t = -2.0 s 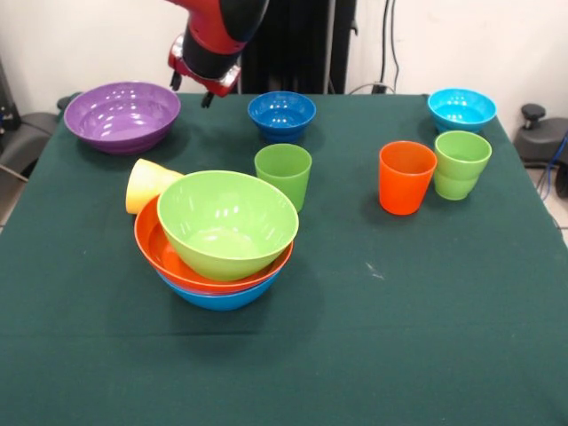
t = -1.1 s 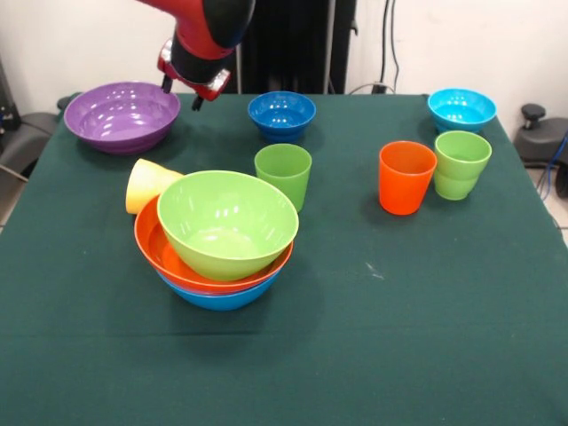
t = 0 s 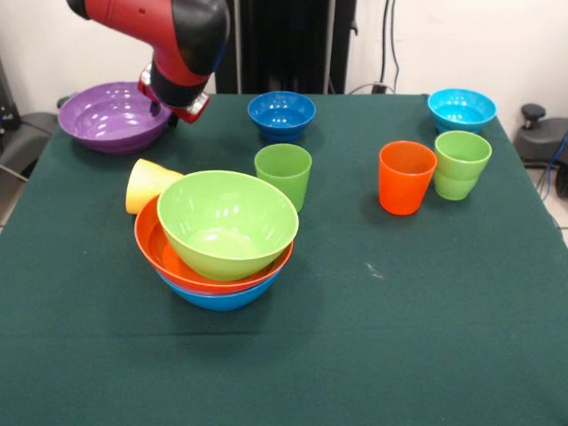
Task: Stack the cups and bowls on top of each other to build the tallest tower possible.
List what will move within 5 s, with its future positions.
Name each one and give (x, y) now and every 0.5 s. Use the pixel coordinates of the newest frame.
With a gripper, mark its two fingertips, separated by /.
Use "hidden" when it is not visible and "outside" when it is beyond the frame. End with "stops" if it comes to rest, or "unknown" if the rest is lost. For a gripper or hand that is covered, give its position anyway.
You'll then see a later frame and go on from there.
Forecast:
large purple bowl: (116, 117) (104, 110) (100, 115) (96, 109) (110, 119) (139, 120) (152, 117) (155, 128) (170, 136) (189, 148) (206, 163)
gripper: (176, 127)/(155, 113) (154, 124)/(154, 124) (153, 125)/(153, 125) (154, 122)/(154, 122) (166, 132)/(166, 132) (198, 135)/(198, 135) (222, 132)/(222, 132) (228, 142)/(228, 142) (243, 150)/(243, 150) (261, 156)/(261, 156) (271, 172)/(271, 172)

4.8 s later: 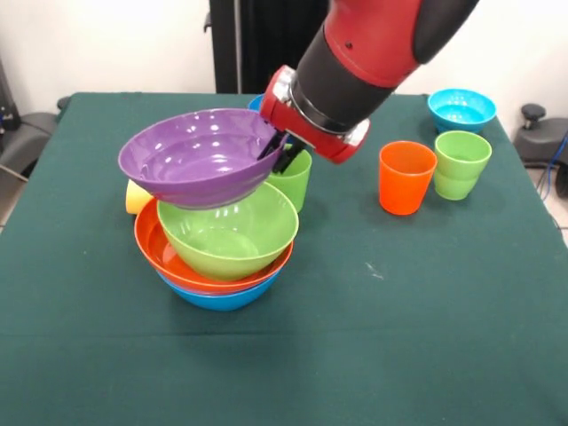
large purple bowl: (202, 157) (214, 178) (219, 184) (219, 186) (242, 192) (240, 201) stops
gripper: (270, 169)/(270, 169) (269, 198)/(269, 198) (278, 223)/(248, 206) (281, 220)/(250, 203) (295, 180)/(260, 160) (286, 165)/(249, 144) (239, 161)/(204, 139) (233, 154)/(202, 133) (265, 128)/(234, 109) (293, 96)/(263, 77) (299, 94)/(269, 75)

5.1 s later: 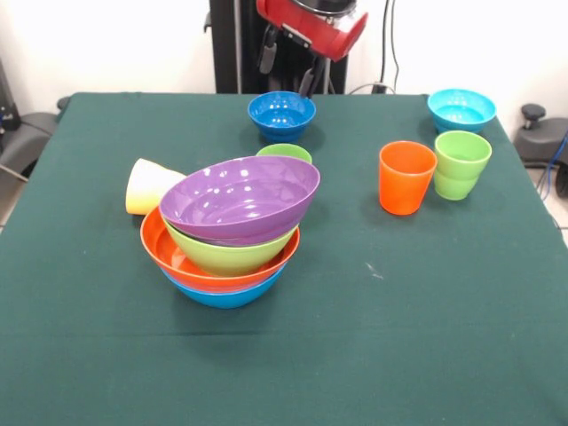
small dark blue bowl: (281, 116) (281, 116) (281, 116) (281, 116) (281, 116) (281, 116) (281, 116) (281, 116) (278, 116) (265, 113) (271, 113)
gripper: (300, 95)/(270, 76) (297, 98)/(270, 79) (297, 108)/(271, 90) (293, 131)/(270, 112) (288, 137)/(266, 119) (292, 127)/(271, 110) (302, 130)/(281, 113) (300, 142)/(281, 125) (297, 143)/(281, 129) (290, 136)/(290, 136) (295, 136)/(295, 136)

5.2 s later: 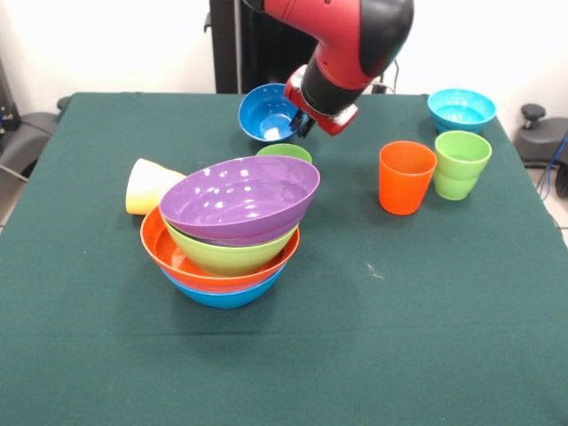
small dark blue bowl: (272, 114) (277, 92) (269, 58) (256, 56) (245, 68) (226, 81) (216, 108) (270, 146) (342, 185) (363, 273) (374, 255)
gripper: (297, 135)/(297, 135) (303, 116)/(303, 116) (295, 78)/(295, 78) (284, 79)/(284, 79) (276, 88)/(276, 88) (258, 93)/(258, 93) (250, 126)/(250, 126) (305, 172)/(305, 172) (374, 222)/(337, 196) (378, 234)/(339, 208) (379, 209)/(338, 182)

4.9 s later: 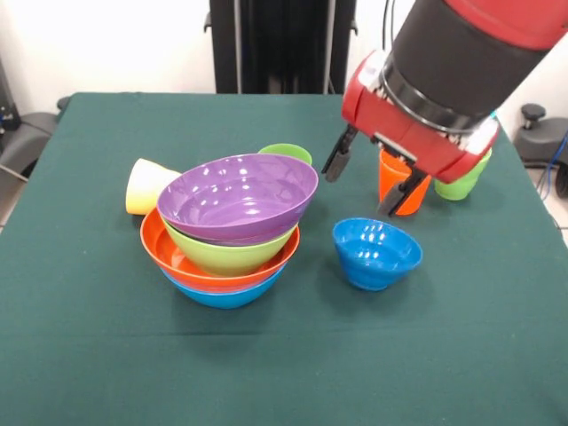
small dark blue bowl: (376, 254) (366, 261) (370, 262) (372, 263) (372, 263) (372, 263) (370, 255) (361, 249) (362, 253) (362, 260) (358, 254)
gripper: (378, 213)/(337, 186) (400, 211)/(359, 184) (401, 240)/(360, 214) (370, 266)/(333, 241) (333, 288)/(299, 265) (331, 288)/(300, 267) (351, 285)/(321, 264) (370, 286)/(340, 266) (383, 292)/(354, 272) (371, 300)/(344, 279) (363, 293)/(340, 275)

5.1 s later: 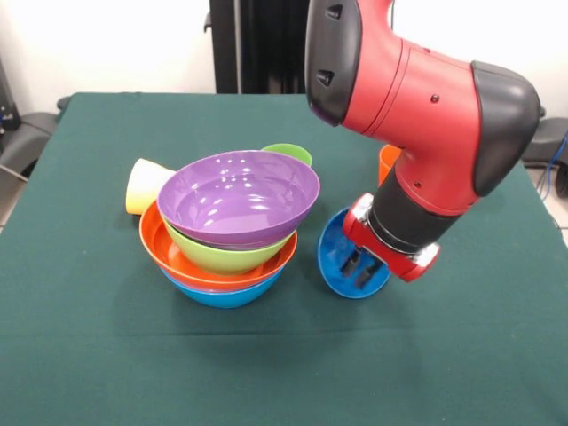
small dark blue bowl: (357, 252) (354, 248) (354, 242) (355, 248) (357, 250) (357, 250) (356, 249) (333, 235) stops
gripper: (357, 288)/(345, 278) (346, 276)/(346, 276) (362, 267)/(343, 252) (385, 266)/(358, 245) (393, 265)/(365, 244) (388, 265)/(361, 244) (379, 251)/(352, 230) (372, 220)/(345, 197) (364, 214)/(337, 191) (353, 219)/(327, 195) (350, 223)/(324, 200)

